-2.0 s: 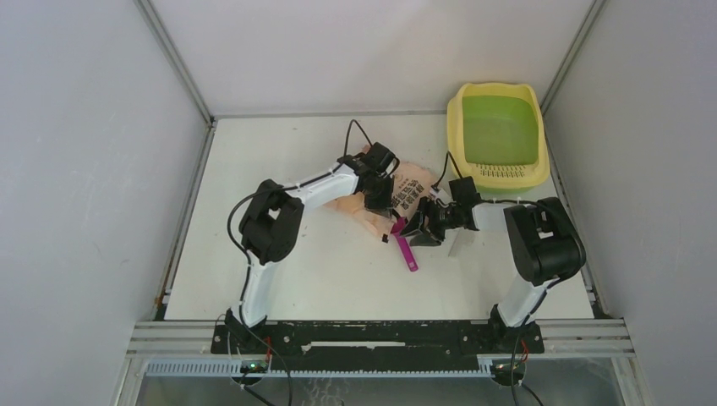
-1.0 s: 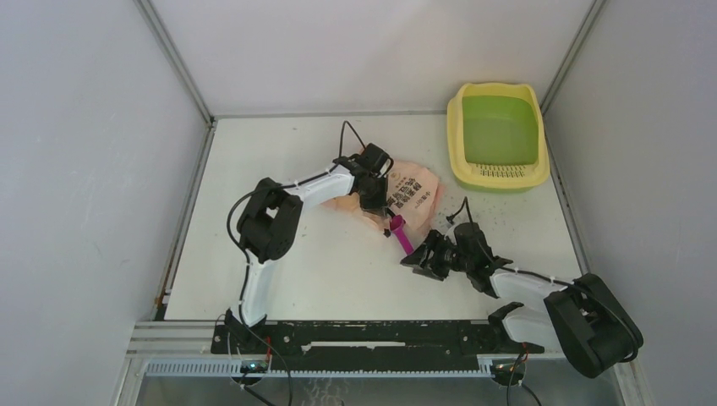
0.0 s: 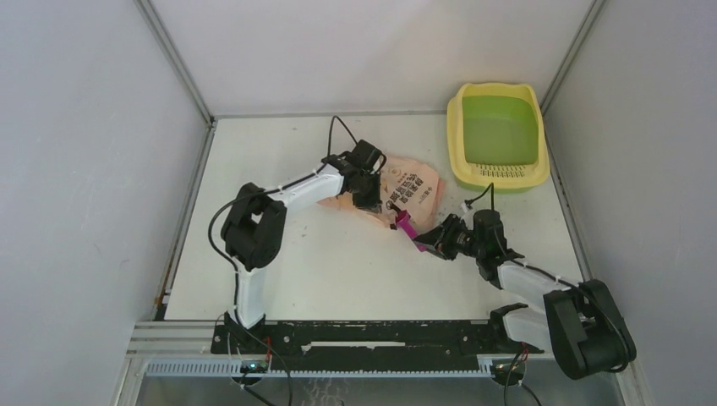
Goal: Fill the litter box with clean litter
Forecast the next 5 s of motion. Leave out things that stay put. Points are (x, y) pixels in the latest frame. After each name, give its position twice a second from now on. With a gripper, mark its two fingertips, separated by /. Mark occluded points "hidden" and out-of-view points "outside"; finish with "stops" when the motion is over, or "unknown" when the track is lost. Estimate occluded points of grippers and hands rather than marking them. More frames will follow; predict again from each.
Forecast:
magenta scoop: (402, 219) (405, 222) (407, 224) (407, 224) (407, 224) (407, 224) (407, 224) (402, 223) (396, 220) (388, 221) (381, 224)
robot's left gripper: (378, 211)/(380, 211) (374, 207)/(376, 207) (375, 207)/(377, 207) (405, 212)/(406, 212) (398, 213)/(408, 215) (404, 212)/(414, 215) (404, 213)/(415, 215) (407, 215)/(410, 215) (403, 211)/(403, 211) (397, 213)/(397, 213) (384, 217)/(384, 217)
robot's right gripper: (415, 240)/(418, 243) (424, 236)/(430, 243) (428, 239)/(435, 248) (425, 244)/(434, 252) (424, 243)/(434, 252) (429, 242)/(438, 250) (429, 245)/(438, 254) (430, 244)/(438, 253) (429, 242)/(437, 251) (428, 235)/(436, 244) (411, 234)/(421, 242)

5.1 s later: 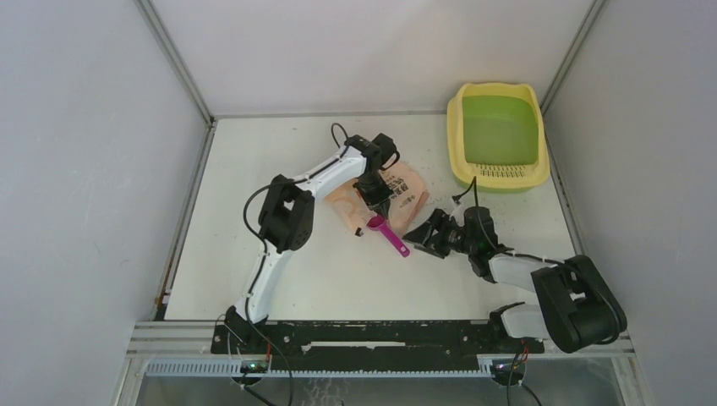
pink litter bag: (379, 188) (377, 188) (376, 188) (377, 187) (377, 186) (377, 185) (374, 181) (369, 174) (368, 172) (367, 174) (369, 187)
magenta scoop: (379, 224) (381, 224) (384, 224) (386, 223) (388, 222) (392, 218) (396, 207) (397, 192) (393, 184) (388, 187) (384, 207)
robot's left gripper: (385, 217)/(385, 217) (389, 218)/(389, 218) (392, 219)/(392, 219) (391, 218)/(391, 218) (394, 215)/(394, 215) (396, 217)/(407, 207) (391, 186)/(406, 173) (326, 163)/(341, 148) (305, 171)/(318, 157) (306, 168)/(319, 155) (322, 182)/(337, 172)
robot's right gripper: (403, 237)/(414, 244) (394, 237)/(402, 244) (396, 230)/(403, 236) (399, 229)/(402, 233) (398, 229)/(402, 233) (401, 228)/(404, 232) (406, 215)/(408, 218) (407, 201)/(408, 204) (400, 189)/(401, 192) (394, 192)/(396, 195) (382, 203)/(384, 207)

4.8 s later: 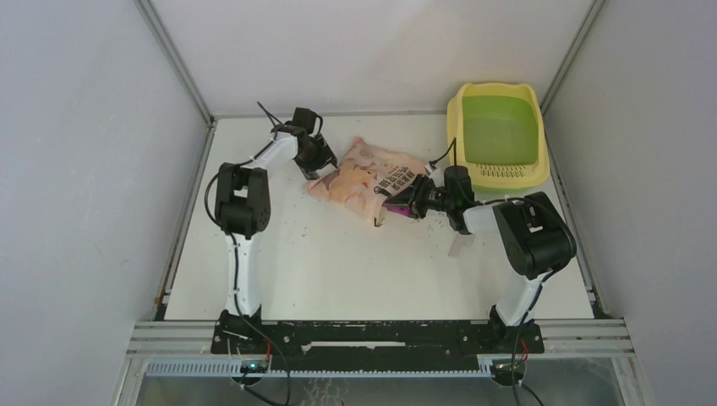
pink litter bag: (369, 181) (371, 202) (373, 207) (374, 207) (372, 206) (366, 201) (360, 195) (364, 197) stops
magenta scoop: (383, 201) (386, 222) (388, 225) (388, 223) (385, 219) (377, 212) (370, 205) (380, 214) (392, 231) (394, 236) (397, 239)
robot's left gripper: (321, 178)/(336, 168) (320, 204)/(335, 194) (323, 206)/(339, 197) (323, 208)/(340, 199) (335, 207)/(341, 204) (341, 203)/(348, 200) (339, 191)/(348, 186) (323, 179)/(333, 172) stops
robot's right gripper: (385, 203)/(387, 206) (386, 225)/(387, 228) (391, 229)/(393, 232) (404, 235)/(408, 238) (389, 221)/(393, 224) (373, 217)/(376, 219) (368, 214)/(370, 215) (386, 227)/(387, 229) (404, 247)/(405, 250) (401, 247)/(401, 248) (406, 256)/(407, 259)

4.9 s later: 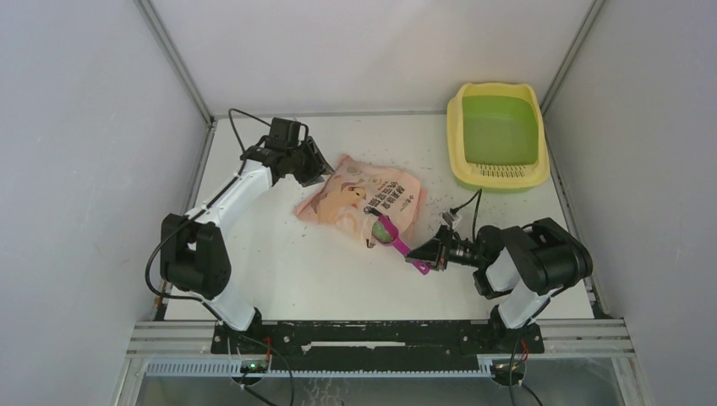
magenta scoop: (395, 239) (406, 235) (417, 225) (464, 177) (509, 133) (515, 121) (506, 121) (499, 132) (497, 151) (467, 185) (426, 224)
robot's left gripper: (324, 178)/(334, 172) (317, 174)/(334, 162) (305, 169)/(329, 153) (311, 199)/(335, 186) (320, 220)/(346, 211) (316, 230)/(343, 224) (317, 233)/(345, 227) (313, 231)/(341, 226) (310, 225)/(340, 220) (301, 218)/(329, 208) (303, 215)/(331, 204)
robot's right gripper: (404, 254)/(405, 256) (415, 253)/(415, 254) (426, 252)/(427, 253) (463, 187)/(464, 191) (511, 131)/(512, 136) (521, 121)/(525, 126) (502, 133)/(509, 136) (496, 139)/(504, 140) (492, 159)/(499, 160) (445, 214)/(450, 216) (424, 243)/(428, 244)

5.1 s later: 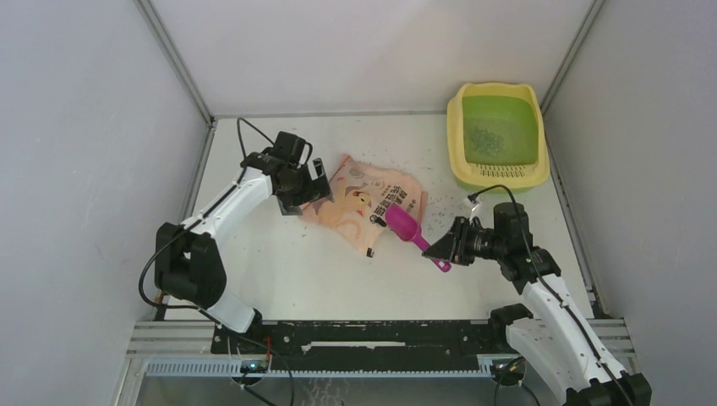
pink litter bag: (365, 203) (365, 203) (365, 203) (361, 200) (354, 185) (352, 181) (350, 181) (348, 180) (345, 179) (340, 177) (342, 186)
magenta scoop: (414, 236) (414, 254) (411, 257) (389, 250) (372, 217) (367, 200) (363, 195) (358, 192) (346, 188) (338, 185) (342, 197)
robot's left gripper: (303, 212)/(331, 200) (303, 208)/(331, 194) (307, 195)/(334, 180) (295, 191)/(321, 175) (298, 185)/(322, 172) (285, 176)/(307, 161) (297, 180)/(319, 167) (309, 184)/(330, 176) (307, 191)/(328, 184) (303, 189)/(325, 183) (303, 195)/(327, 188)
robot's right gripper: (423, 253)/(426, 254) (423, 273)/(426, 274) (419, 272)/(422, 274) (398, 268)/(402, 270) (376, 228)/(379, 231) (369, 211)/(372, 214) (366, 211)/(370, 214) (364, 205)/(368, 208) (348, 202)/(352, 204) (339, 199)/(341, 202) (344, 211)/(347, 213)

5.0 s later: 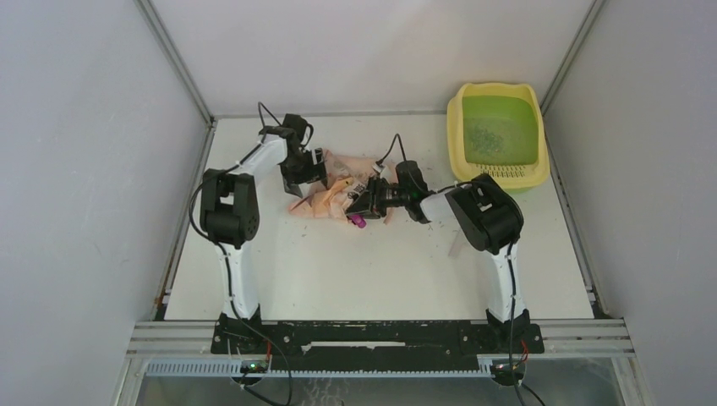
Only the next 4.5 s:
pink litter bag: (343, 187) (346, 192) (348, 195) (346, 197) (346, 198) (352, 208) (353, 212) (350, 206) (353, 214) (353, 214)
magenta scoop: (343, 199) (353, 210) (365, 224) (365, 234) (363, 236) (372, 251) (379, 261) (378, 256) (404, 241) (464, 179)
robot's left gripper: (304, 196)/(327, 189) (300, 194)/(324, 186) (299, 192)/(323, 184) (299, 191)/(323, 182) (298, 189)/(322, 180) (299, 185)/(323, 176) (298, 180)/(322, 170) stops
robot's right gripper: (345, 212)/(348, 214) (358, 221)/(360, 223) (372, 238)/(373, 239) (369, 252)/(370, 253) (367, 250)/(368, 251) (379, 269)/(380, 270) (386, 284)/(388, 284) (388, 278)/(389, 278) (409, 271)/(409, 270) (457, 199)/(458, 202)

